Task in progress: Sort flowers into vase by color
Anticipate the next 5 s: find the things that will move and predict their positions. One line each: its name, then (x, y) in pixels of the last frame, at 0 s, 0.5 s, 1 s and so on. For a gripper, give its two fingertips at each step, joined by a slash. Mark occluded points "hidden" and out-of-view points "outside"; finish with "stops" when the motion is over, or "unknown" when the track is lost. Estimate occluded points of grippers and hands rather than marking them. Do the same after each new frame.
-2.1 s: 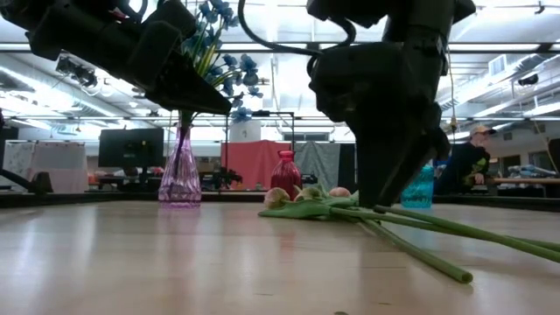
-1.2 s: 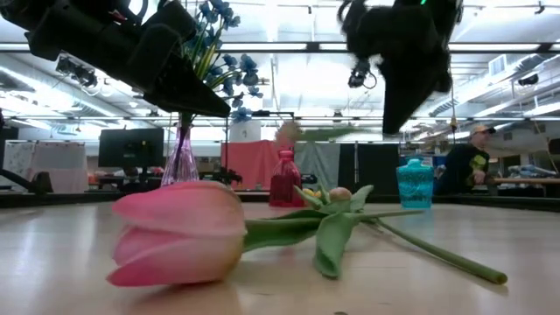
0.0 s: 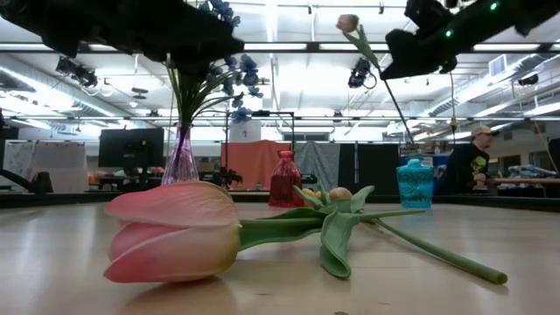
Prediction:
pink tulip: (378, 72) (382, 76) (352, 52) (324, 61) (298, 81) (281, 100) (275, 114) (285, 109) stops
robot's left gripper: (243, 48)/(233, 34) (245, 48)/(237, 35) (246, 47)/(239, 34) (247, 55)/(244, 45) (241, 67)/(235, 56) (239, 66)/(232, 54) (239, 67)/(232, 56) (239, 69)/(233, 59) stops
robot's right gripper: (382, 77)/(382, 77) (387, 84)/(387, 84) (349, 49)/(349, 49) (308, 59)/(308, 59) (292, 80)/(292, 81) (285, 114)/(287, 115) (290, 114)/(296, 115) (323, 121)/(323, 129) (353, 160)/(342, 169) (368, 197)/(351, 199) (372, 203)/(352, 200)

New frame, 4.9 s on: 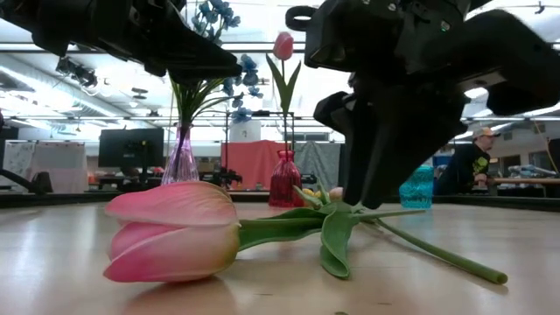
pink tulip: (251, 231) (294, 199) (337, 167) (366, 135) (336, 105) (305, 75) (293, 83) (287, 91) (285, 100) (279, 110) (270, 123)
pink tulip: (392, 228) (396, 228) (401, 228) stops
robot's left gripper: (240, 70)/(234, 62) (239, 72)/(234, 64) (238, 76)/(232, 67) (235, 83)/(230, 74) (237, 78)/(233, 68) (238, 76)/(233, 67) (238, 76)/(234, 67) (236, 81)/(232, 71) stops
robot's right gripper: (369, 203)/(350, 200) (368, 230)/(358, 226) (359, 169)/(359, 168) (388, 156)/(388, 156) (327, 96)/(327, 96) (303, 74)/(303, 74) (288, 77)/(289, 77) (289, 72)/(289, 73) (286, 89)/(286, 89) (281, 117)/(281, 118) (278, 119)/(283, 122)

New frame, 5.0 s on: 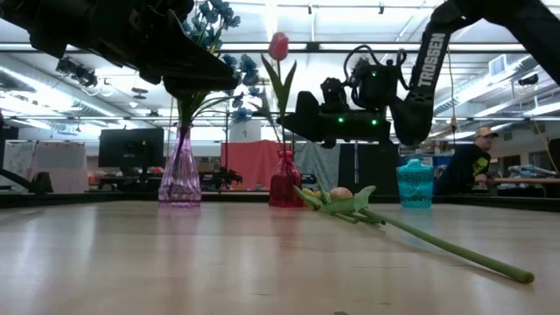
pink tulip: (404, 227) (404, 227) (404, 227) (401, 227) (398, 219) (395, 201) (378, 169) (338, 116) (298, 63) (289, 69) (280, 78)
yellow tulip: (322, 204) (322, 204) (322, 204) (322, 204) (319, 204) (313, 204) stops
robot's left gripper: (235, 83)/(231, 73) (235, 84)/(231, 74) (242, 64)/(238, 54) (242, 64)/(238, 56) (241, 69)/(236, 62) (239, 76)/(233, 69) (239, 75)/(234, 68) (238, 76)/(233, 68) (220, 57)/(199, 40) (218, 77)/(200, 61) (220, 80)/(204, 66)
robot's right gripper: (278, 119)/(283, 122) (304, 129)/(309, 134) (346, 174)/(355, 181) (364, 203)/(375, 206) (356, 210)/(368, 211) (361, 212)/(361, 212) (396, 164)/(397, 164) (367, 125)/(367, 125) (299, 68)/(299, 68) (281, 62)/(281, 62) (278, 68)/(279, 69)

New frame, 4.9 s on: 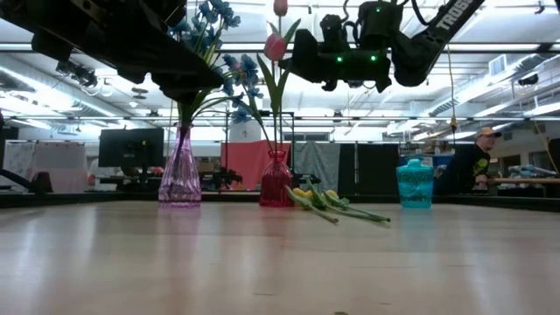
pink tulip: (276, 109) (275, 109) (274, 109) (274, 109) (274, 109) (274, 109) (274, 109) (274, 109) (272, 109) (260, 108) (248, 107)
pink tulip: (260, 122) (260, 122) (261, 122) (261, 122) (261, 122) (261, 122) (261, 122) (261, 122) (259, 121) (248, 121) (237, 120)
pink tulip: (281, 74) (275, 91) (269, 108) (266, 118) (266, 118) (266, 118) (266, 118) (266, 118) (264, 118) (253, 117) (243, 117)
yellow tulip: (350, 207) (350, 207) (350, 207) (350, 207) (350, 207) (350, 207) (350, 207) (350, 207) (354, 201) (364, 176) (374, 150)
yellow tulip: (309, 204) (309, 204) (309, 204) (309, 204) (309, 204) (309, 204) (309, 204) (309, 204) (307, 204) (300, 204) (293, 205)
yellow tulip: (332, 206) (332, 206) (332, 206) (332, 206) (332, 206) (332, 206) (332, 206) (332, 206) (330, 206) (320, 205) (310, 205)
red glass vase: (277, 180) (277, 180) (278, 180) (278, 180) (278, 180) (278, 180) (278, 180) (278, 180) (276, 180) (265, 180) (254, 180)
robot's left gripper: (220, 81)/(204, 66) (219, 83)/(203, 68) (219, 84)/(203, 70) (219, 83)/(203, 68) (225, 75)/(210, 61) (232, 68)/(219, 57) stops
robot's right gripper: (280, 63)/(281, 63) (270, 101)/(271, 101) (272, 119)/(278, 120) (310, 148)/(319, 152) (339, 192)/(347, 194) (341, 188)/(350, 190) (331, 192)/(340, 190) (339, 195)/(348, 193) (342, 210)/(352, 209) (353, 212)/(354, 212) (382, 169)/(382, 169)

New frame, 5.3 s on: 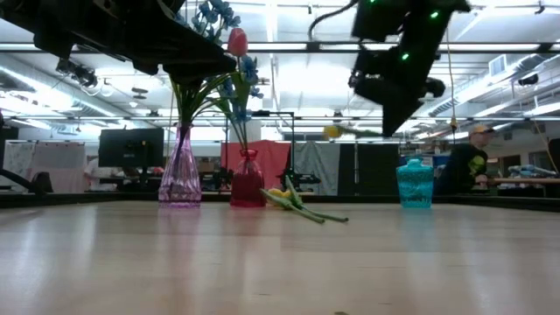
yellow tulip: (381, 135) (396, 90) (375, 69) (384, 82) (389, 101) (384, 103) (378, 97) (373, 86) (361, 82) (354, 83) (373, 85)
teal glass vase: (415, 184) (415, 184) (415, 184) (415, 184) (415, 184) (412, 184) (408, 183) (403, 182) (396, 182) (387, 181) (387, 181)
robot's right gripper: (387, 136)/(387, 136) (391, 86)/(391, 86) (373, 69)/(373, 69) (383, 81)/(383, 81) (390, 102)/(390, 102) (388, 107)/(389, 107) (378, 83)/(378, 83) (372, 83)/(372, 83) (358, 76)/(358, 76) (347, 81)/(347, 81) (378, 90)/(378, 91)

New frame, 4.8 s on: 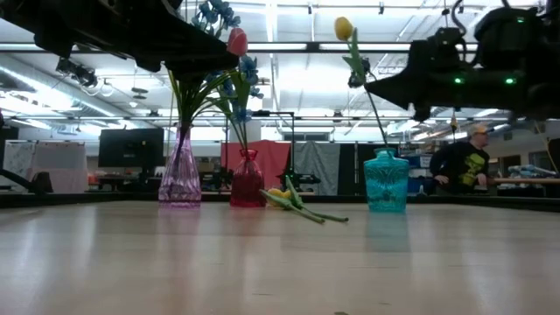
yellow tulip: (365, 86) (386, 83) (401, 91) (405, 94) (389, 94) (376, 95) (370, 97) (364, 99) (357, 102) (350, 105) (346, 107)
teal glass vase: (387, 181) (387, 181) (387, 181) (387, 181) (387, 181) (387, 181) (387, 181) (385, 181) (376, 182) (368, 182) (359, 183)
robot's right gripper: (366, 86)/(366, 86) (382, 92)/(383, 96) (381, 114)/(383, 120) (375, 124)/(378, 130) (360, 135)/(364, 139) (345, 128)/(350, 130) (359, 121)/(363, 124) (393, 100)/(399, 113) (400, 181)/(403, 179) (389, 191)/(395, 183) (366, 204)/(375, 196)

